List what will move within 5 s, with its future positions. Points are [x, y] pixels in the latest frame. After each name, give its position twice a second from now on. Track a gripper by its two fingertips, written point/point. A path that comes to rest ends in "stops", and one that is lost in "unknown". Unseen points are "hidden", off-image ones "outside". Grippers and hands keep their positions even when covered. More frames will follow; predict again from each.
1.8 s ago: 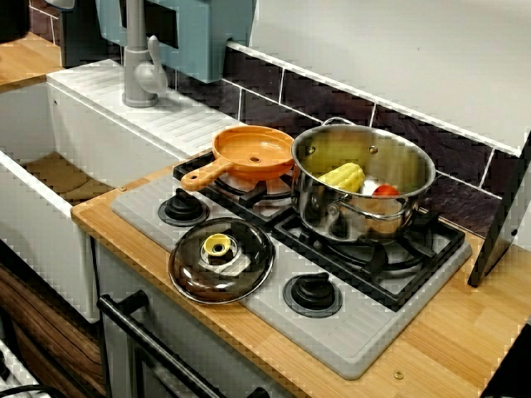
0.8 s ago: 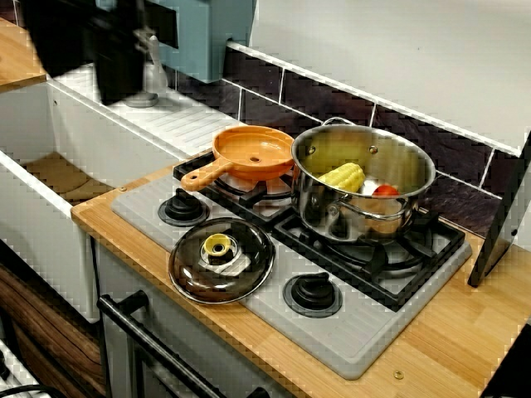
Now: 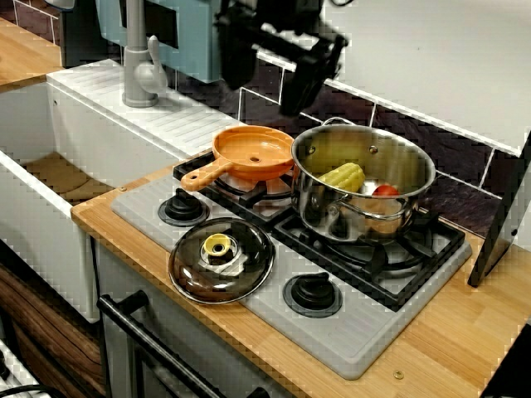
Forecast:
black robot gripper: [235, 89]/[290, 115] [285, 89]/[339, 117] [314, 119]/[368, 148] [316, 134]/[370, 160] [318, 149]/[371, 172] [312, 148]/[364, 170] [309, 137]/[360, 159] [310, 132]/[361, 153] [313, 129]/[363, 148] [314, 135]/[363, 156] [315, 151]/[363, 172]

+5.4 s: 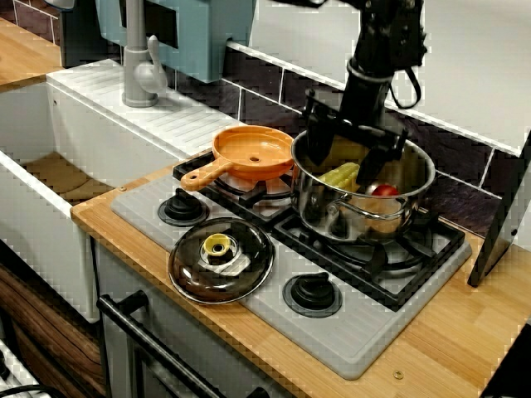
yellow toy corn cob: [340, 181] [341, 174] [341, 167] [330, 167] [318, 167] [317, 157] [323, 129] [326, 89] [298, 67] [257, 57] [226, 62]
large steel pot: [361, 181] [365, 174] [369, 167] [359, 171] [348, 174] [344, 175] stops
red toy tomato: [385, 197] hidden hidden hidden [367, 187] stops
black robot gripper: [316, 163]/[363, 185] [318, 169]/[362, 188] [319, 175]/[362, 192] [309, 172]/[350, 187] [299, 169]/[338, 183] [297, 156]/[337, 171] [303, 128]/[346, 143] [305, 88]/[350, 103] [276, 67]/[322, 81] [238, 57]/[281, 72] [208, 61]/[249, 77]

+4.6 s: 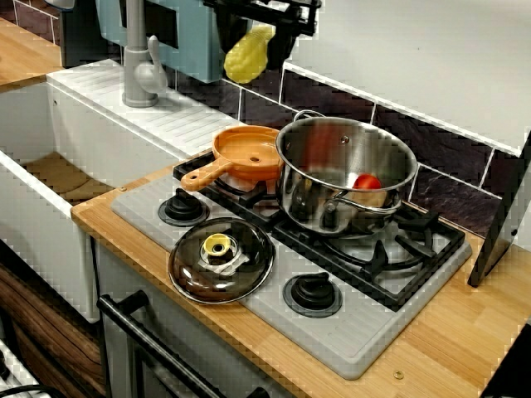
yellow toy corn cob: [249, 55] [221, 64] [215, 73] [221, 94] [227, 112] [231, 124] [231, 138] [240, 142] stops
black robot gripper: [230, 55]/[273, 70] [203, 63]/[243, 79] [197, 72]/[238, 87] [202, 94]/[242, 109] [208, 111]/[248, 126] [213, 122]/[252, 137] [213, 124]/[256, 139] [208, 121]/[255, 137] [211, 116]/[258, 133] [220, 106]/[267, 122] [227, 89]/[270, 106]

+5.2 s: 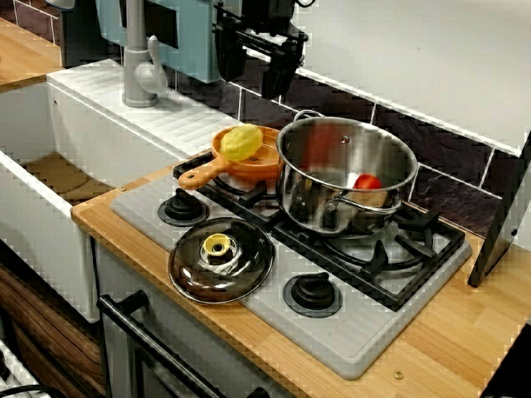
large steel pot: [344, 175] [344, 175] [344, 175] [344, 175] [344, 175] [344, 175] [344, 175] [344, 175] [352, 178] [370, 184] [378, 187]
red toy tomato: [367, 187] [367, 187] [367, 187] [367, 187] [367, 187] [367, 187] [367, 187] [367, 187] [375, 190] [393, 196] [400, 199]
black robot gripper: [230, 81]/[270, 99] [230, 95]/[266, 116] [231, 116]/[253, 128] [234, 129]/[242, 131] [243, 117]/[251, 120] [250, 111]/[258, 113] [253, 108]/[261, 109] [260, 121]/[269, 122] [270, 137]/[278, 139] [280, 155]/[288, 157] [282, 163]/[290, 165]

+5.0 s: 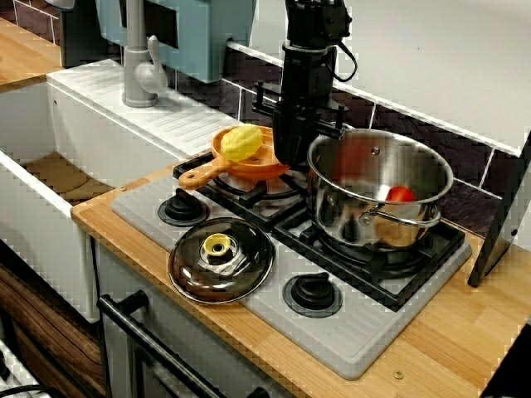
black robot gripper: [282, 163]/[290, 165] [275, 158]/[287, 161] [266, 133]/[294, 139] [257, 108]/[301, 118] [267, 103]/[316, 118] [283, 109]/[334, 127] [303, 133]/[354, 155] [319, 144]/[371, 167] [331, 148]/[385, 169] [341, 153]/[396, 174] [344, 169]/[398, 189]

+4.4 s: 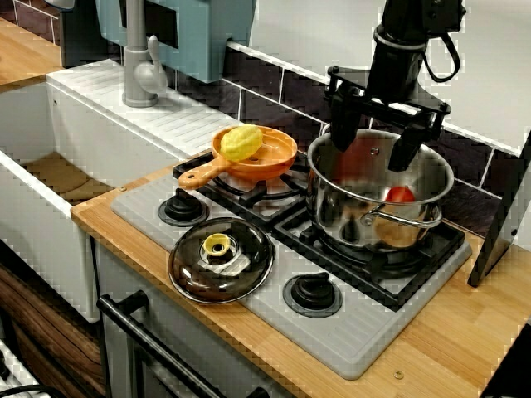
black robot gripper: [341, 150]/[396, 171] [343, 166]/[398, 186] [345, 181]/[400, 202] [342, 198]/[397, 217] [343, 203]/[398, 220] [343, 204]/[400, 219] [348, 200]/[404, 212] [354, 195]/[409, 204] [360, 193]/[414, 201] [362, 200]/[415, 207] [357, 212]/[409, 219]

